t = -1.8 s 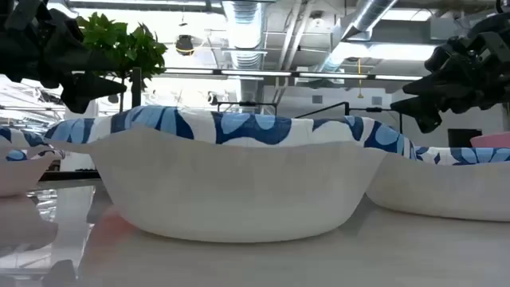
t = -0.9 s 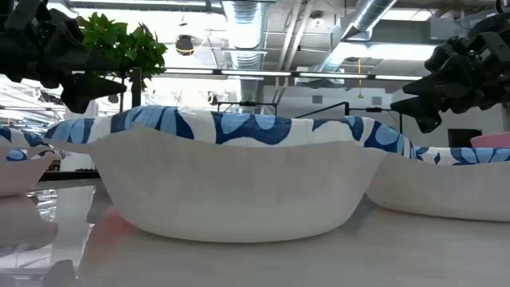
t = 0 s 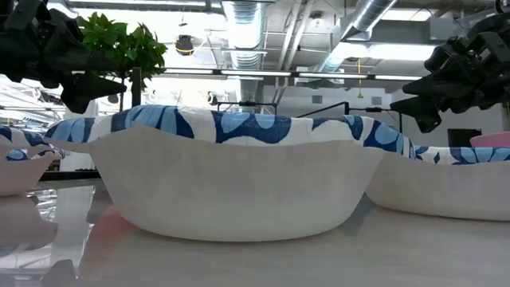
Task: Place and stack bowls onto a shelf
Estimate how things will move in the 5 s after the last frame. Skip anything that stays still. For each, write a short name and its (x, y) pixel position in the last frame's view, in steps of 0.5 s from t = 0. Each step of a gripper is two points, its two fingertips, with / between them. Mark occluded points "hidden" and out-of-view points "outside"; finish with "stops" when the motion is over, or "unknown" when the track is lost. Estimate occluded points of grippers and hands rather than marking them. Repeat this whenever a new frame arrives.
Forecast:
robot's left gripper: (124, 86)/(116, 67) (124, 86)/(116, 67) (124, 86)/(116, 67) (124, 86)/(117, 67) (126, 84)/(122, 66) (126, 86)/(125, 68) (125, 86)/(126, 66) (123, 92)/(127, 75) stops
robot's right gripper: (403, 94)/(391, 112) (403, 94)/(391, 112) (403, 94)/(391, 112) (399, 95)/(389, 113) (389, 94)/(384, 111) (384, 95)/(383, 114) (393, 56)/(393, 73) (405, 123)/(420, 129) (392, 146)/(407, 149) (400, 167)/(409, 167) (405, 152)/(407, 152)

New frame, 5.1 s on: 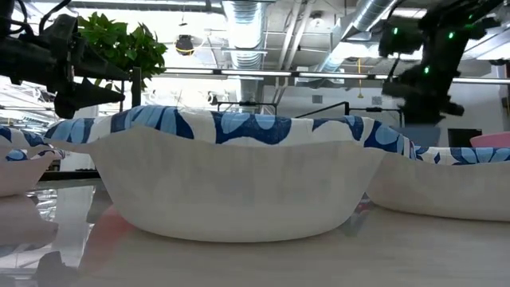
gray-blue bowl: (413, 144) (341, 64) (275, 35) (219, 85) hidden hidden hidden hidden hidden hidden hidden
blue-patterned paper bowl: (10, 163) (10, 163) (10, 163) (10, 163) (10, 163) (10, 163) (10, 163) (10, 163) (5, 155) (2, 150) (2, 150)
robot's left gripper: (123, 93)/(127, 76) (123, 93)/(127, 76) (123, 93)/(127, 76) (123, 93)/(127, 76) (123, 93)/(127, 76) (123, 93)/(127, 76) (123, 93)/(127, 76) (106, 126)/(105, 105) (52, 173)/(44, 155) (31, 141)/(18, 125) (12, 150)/outside
robot's right gripper: (404, 143)/(406, 144) (351, 48)/(352, 50) (267, 55)/(269, 57) (219, 105)/(221, 107) (213, 135)/(215, 137) (209, 131)/(215, 134) (213, 101)/(224, 108) (266, 42)/(271, 52) (273, 42)/(277, 53) (276, 48)/(279, 58) (273, 47)/(276, 57)

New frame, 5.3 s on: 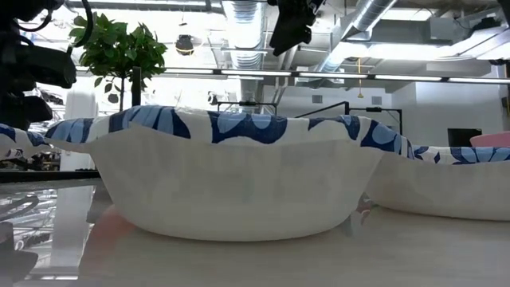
blue-patterned paper bowl: (2, 150) (2, 150) (2, 150) (4, 154) (34, 118) (109, 64) (184, 23) (194, 11) (206, 5) (221, 16) (259, 57)
robot's left gripper: (13, 151)/outside (6, 161)/outside outside outside (49, 113)/(49, 113) (98, 53)/(98, 52) (158, 10)/(158, 10) outside outside outside outside
robot's right gripper: (271, 46)/(275, 56) (271, 46)/(275, 56) (271, 46)/(275, 56) (271, 46)/(275, 55) (271, 46)/(275, 55) (268, 42)/(273, 53) outside/(239, 8) outside (236, 2)/(238, 4) (240, 10)/(241, 11) (276, 52)/(277, 52)

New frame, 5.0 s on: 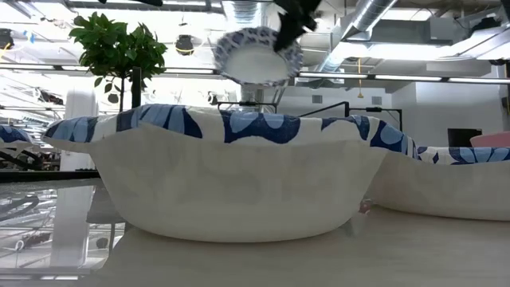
blue-patterned paper bowl: (259, 57) (275, 84) hidden hidden hidden hidden hidden hidden hidden hidden hidden
robot's left gripper: outside (159, 4)/outside (153, 13)/outside (154, 16)/outside (154, 16)/outside (149, 23)/(164, 7) (145, 30)/(158, 15) stops
robot's right gripper: (276, 52)/(277, 52) (288, 85)/(289, 86) (280, 124)/(281, 125) (283, 134)/(285, 135) (282, 131)/(287, 134) (287, 97)/(293, 102) (310, 43)/(314, 53) (378, 27)/(379, 36) (401, 102)/(399, 114) (420, 163)/(411, 167) (412, 181)/(403, 183)

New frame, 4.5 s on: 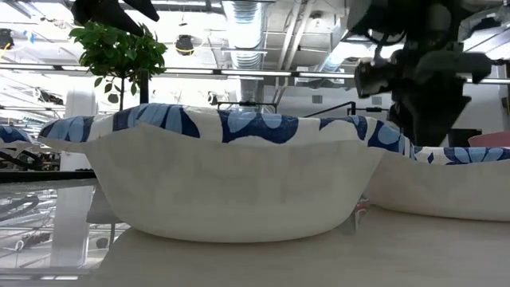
blue-patterned paper bowl: (453, 183) (449, 175) (445, 167) (438, 157) (407, 88) (340, 48) (286, 76) (273, 100) (275, 111) hidden hidden
robot's right gripper: (420, 163)/(411, 167) (412, 181)/(403, 183) (409, 180)/(408, 181) (409, 148)/(408, 149) (381, 69)/(379, 70) (323, 41)/(323, 42) (295, 72)/(296, 73) (287, 102)/(288, 104) (292, 109)/(293, 111) (291, 116)/(293, 117) (291, 126)/(293, 128)

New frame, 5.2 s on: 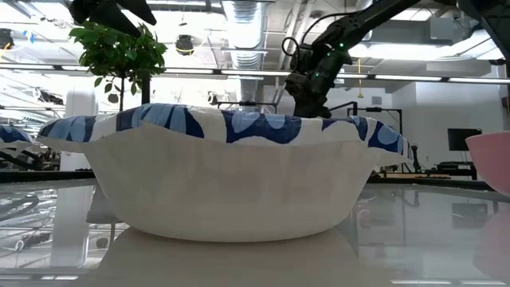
robot's left gripper: (142, 30)/(156, 19) (142, 30)/(156, 19) (142, 30)/(156, 19) (142, 30)/(155, 20) (140, 32)/(154, 21) (140, 33)/(154, 21) (139, 35)/(154, 21) (134, 53)/(148, 42) (140, 54)/(154, 40) (143, 52)/(157, 35) (142, 51)/(157, 34)
robot's right gripper: (291, 126)/(295, 129) (291, 122)/(298, 128) (291, 113)/(298, 117) (266, 108)/(272, 109) (263, 129)/(268, 129) (280, 95)/(284, 96) (308, 58)/(310, 62) (284, 64)/(284, 71) (264, 46)/(266, 66) (268, 75)/(272, 95) (287, 85)/(290, 104)

